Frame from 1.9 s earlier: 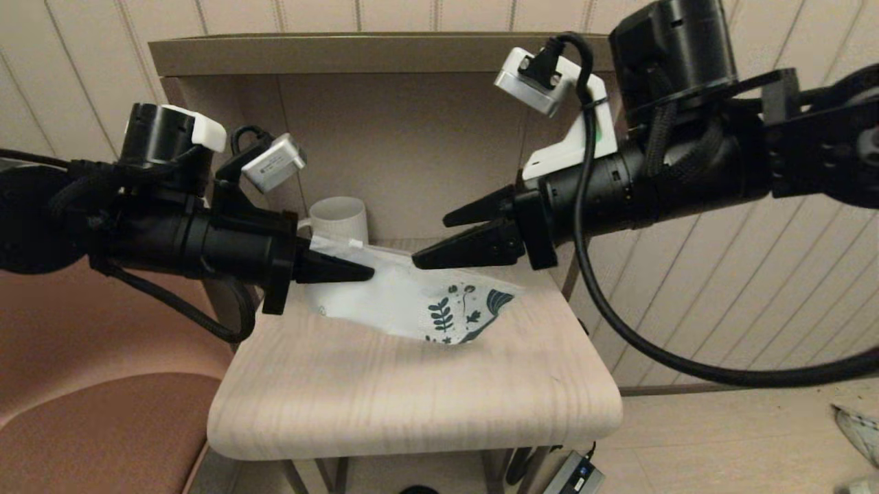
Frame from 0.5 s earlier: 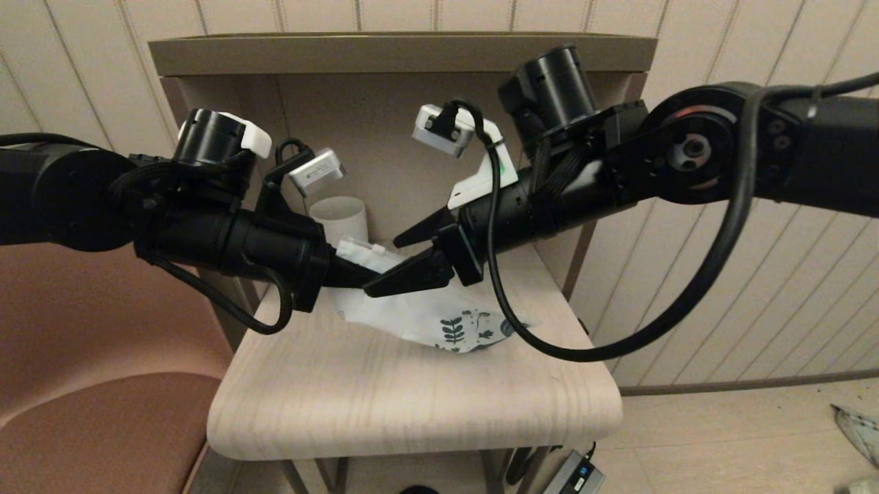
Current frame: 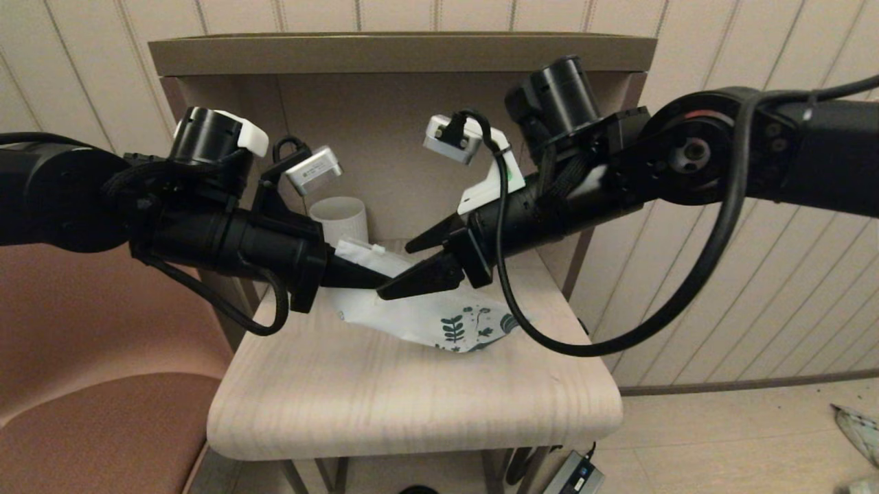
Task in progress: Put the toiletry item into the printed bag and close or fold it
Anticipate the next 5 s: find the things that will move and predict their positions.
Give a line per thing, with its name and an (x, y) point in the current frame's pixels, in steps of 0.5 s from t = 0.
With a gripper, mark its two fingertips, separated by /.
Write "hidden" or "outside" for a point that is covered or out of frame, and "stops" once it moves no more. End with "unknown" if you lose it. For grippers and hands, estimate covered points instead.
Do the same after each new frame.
white zip bag with leaf print: (424, 301) (417, 295) (417, 294) (418, 294) (419, 298) (425, 307) (436, 326) (434, 346) (434, 346) (421, 340) (399, 336)
robot's left gripper: (390, 277)/(391, 278) (387, 271)/(388, 272) (386, 270)/(387, 271) (387, 272)/(388, 273) (385, 270)/(390, 283) (380, 250)/(390, 291) (381, 262)/(378, 328) (362, 254)/(342, 333) (352, 250)/(334, 327) (363, 269)/(345, 346) (365, 264)/(348, 341)
robot's right gripper: (379, 295)/(410, 248) (412, 312)/(438, 266) (440, 309)/(457, 274) (443, 292)/(444, 290) (441, 292)/(442, 291) (446, 304)/(446, 303) (463, 313)/(464, 311) (454, 341)/(454, 338) (457, 340)/(458, 337) (438, 327)/(439, 324) (415, 328)/(416, 325)

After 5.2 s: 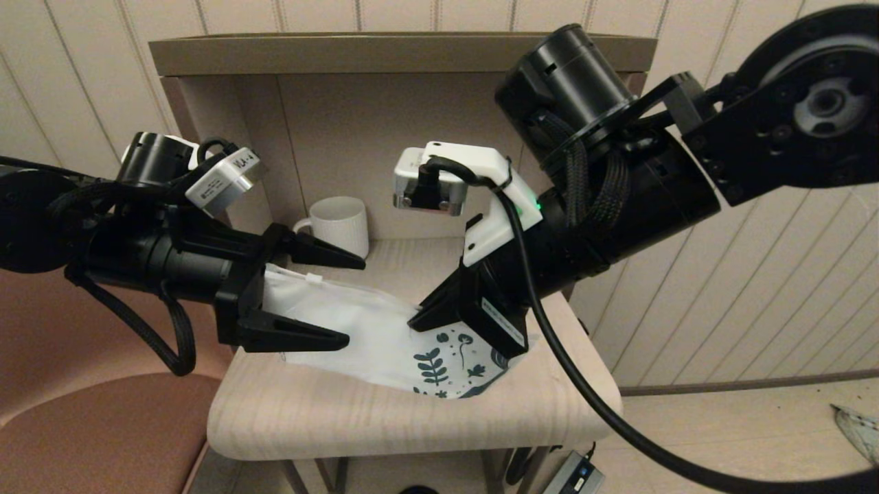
white zip bag with leaf print: (390, 335) (397, 338) (418, 339) (409, 333) (399, 329) (387, 339) (375, 349) (378, 352) (385, 354) (392, 355) (391, 342)
robot's left gripper: (364, 261)/(346, 338) (361, 265)/(349, 347) (354, 256)/(350, 301) (344, 271)/(344, 273) (339, 279)/(338, 282) (338, 254)/(331, 303) (335, 254)/(325, 326) (331, 238)/(320, 322) (322, 280)/(320, 296) (323, 294)/(322, 296) (313, 287)/(312, 288)
robot's right gripper: (410, 330)/(411, 327) (414, 331)/(415, 328) (420, 335)/(420, 332) (402, 335)/(403, 332) (399, 339)/(399, 336) (393, 344)/(394, 341) (391, 349)/(391, 345) (389, 350)/(390, 346) (388, 346)/(389, 343) (383, 344)/(384, 341) (390, 323)/(391, 320)

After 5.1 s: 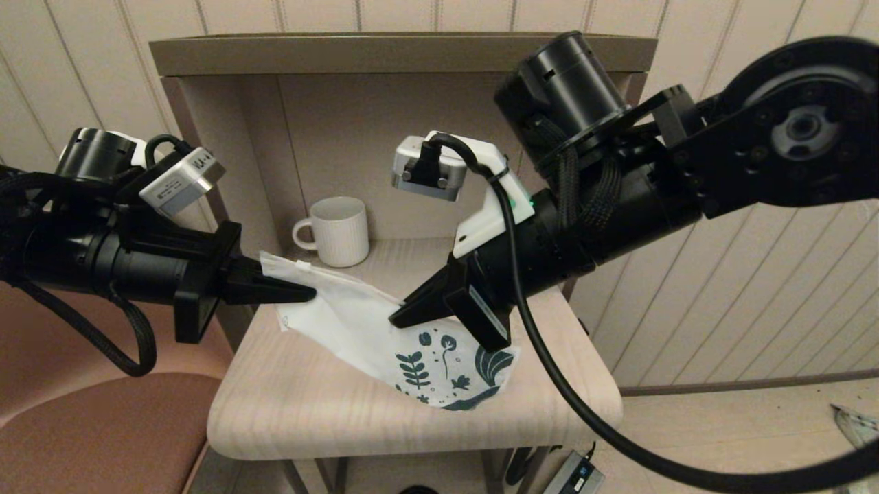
white zip bag with leaf print: (390, 338) (402, 340) (403, 341) (401, 344) (401, 364) (405, 362) stops
robot's left gripper: (312, 286)/(311, 288) (319, 294)/(319, 296) (328, 304)/(328, 305) (327, 304)/(327, 306) (332, 314)/(332, 316) (341, 314)/(341, 316) stops
robot's right gripper: (392, 327)/(394, 323) (389, 311)/(390, 308) (390, 315)/(391, 312) (394, 324)/(400, 311) (382, 337)/(408, 282) (337, 323)/(384, 259) (317, 324)/(371, 255) (306, 320)/(365, 252) (304, 320)/(364, 251) (316, 301)/(351, 261) (329, 288)/(333, 284)

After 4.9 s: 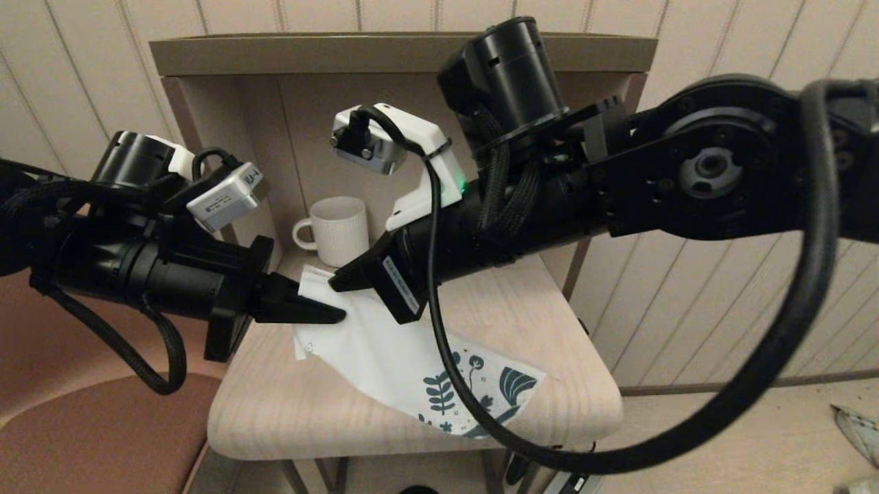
white zip bag with leaf print: (408, 357) (400, 372) (391, 373) (384, 373) (395, 369) (409, 356) (409, 360) (411, 366) (413, 368) (407, 357) (372, 344)
robot's left gripper: (344, 309)/(344, 311) (343, 307)/(343, 308) (343, 304)/(342, 306) (342, 301)/(342, 303) (343, 299)/(342, 301) (345, 305)/(345, 306) (347, 300)/(346, 309) (349, 282)/(344, 332) (347, 284)/(340, 354) (335, 260)/(329, 335) (343, 279)/(326, 366)
robot's right gripper: (330, 288)/(334, 283) (335, 292)/(338, 288) (344, 298)/(348, 293) (351, 304)/(354, 300) (352, 303)/(356, 298) (346, 292)/(349, 287) (338, 292)/(341, 287) (339, 296)/(342, 291) (343, 300)/(347, 295) (341, 293)/(344, 288) (313, 275)/(318, 270)

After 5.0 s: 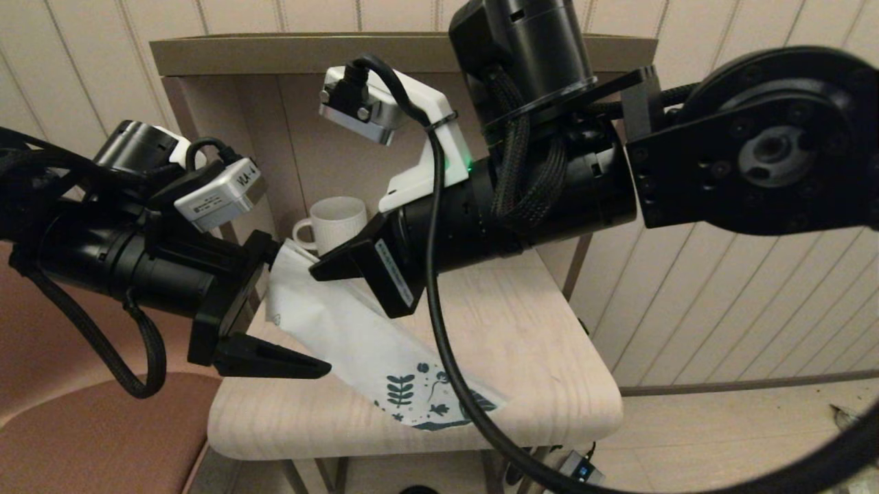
white zip bag with leaf print: (372, 344) (359, 362) (364, 360) (354, 361) (349, 360) (354, 357) (360, 354) (359, 357) (360, 354) (361, 349) (352, 343)
robot's left gripper: (343, 279)/(326, 366) (345, 287)/(323, 381) (351, 294)/(326, 389) (356, 291)/(333, 381) (344, 266)/(330, 348) (347, 275)/(335, 353) (353, 278)/(336, 356) (353, 279)/(336, 356) (351, 267)/(334, 344) (346, 283)/(338, 314) (336, 310)/(336, 312)
robot's right gripper: (313, 275)/(318, 270) (296, 286)/(301, 281) (295, 287)/(300, 282) (282, 266)/(288, 263) (286, 285)/(292, 282) (289, 276)/(295, 272) (284, 271)/(290, 268) (289, 281)/(295, 278) (289, 284)/(295, 280) stops

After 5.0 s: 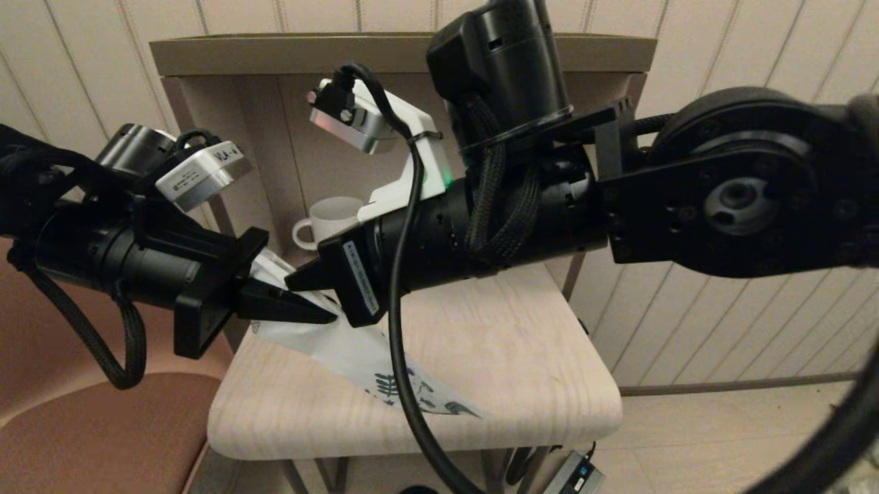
white zip bag with leaf print: (352, 343) (353, 338) (349, 343) (341, 337) (339, 332) (341, 329) (344, 330) (339, 325) (337, 322) (349, 305) (354, 276)
robot's left gripper: (336, 310)/(336, 312) (331, 307)/(330, 308) (329, 306)/(329, 308) (321, 295)/(320, 297) (318, 289)/(317, 291) (315, 287)/(314, 289) (314, 285)/(313, 287) (313, 283)/(312, 285) (313, 284)/(312, 286) (323, 264)/(323, 265) (332, 225)/(333, 225)
robot's right gripper: (285, 287)/(291, 284) (312, 304)/(317, 300) (350, 313)/(354, 310) (370, 337)/(374, 334) (398, 346)/(401, 342) (426, 360)/(429, 356) (445, 369)/(448, 365) (460, 377)/(465, 370) (446, 393)/(476, 350) (473, 299)/(514, 267) (506, 288)/(548, 261)

